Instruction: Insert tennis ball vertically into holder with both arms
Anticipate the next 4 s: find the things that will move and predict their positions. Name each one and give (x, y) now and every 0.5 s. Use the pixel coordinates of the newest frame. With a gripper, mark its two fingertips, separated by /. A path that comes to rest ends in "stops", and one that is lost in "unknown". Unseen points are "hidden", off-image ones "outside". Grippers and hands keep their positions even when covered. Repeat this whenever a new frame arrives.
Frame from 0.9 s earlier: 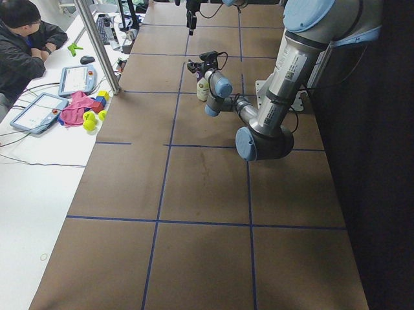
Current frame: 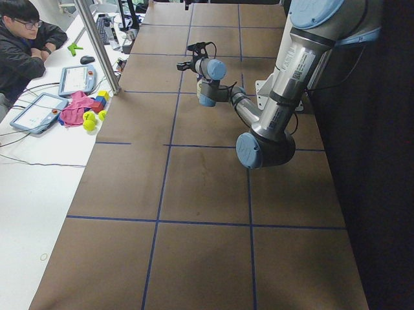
robot's left gripper: (180, 65)/(194, 61) (166, 79)/(181, 73) (150, 100)/(168, 96) (128, 158)/(145, 146) (155, 234)/(165, 213) (175, 239)/(181, 216) (177, 228)/(183, 206) stops
robot's right gripper: (186, 13)/(182, 6) (193, 6)/outside outside outside (212, 0)/outside stops

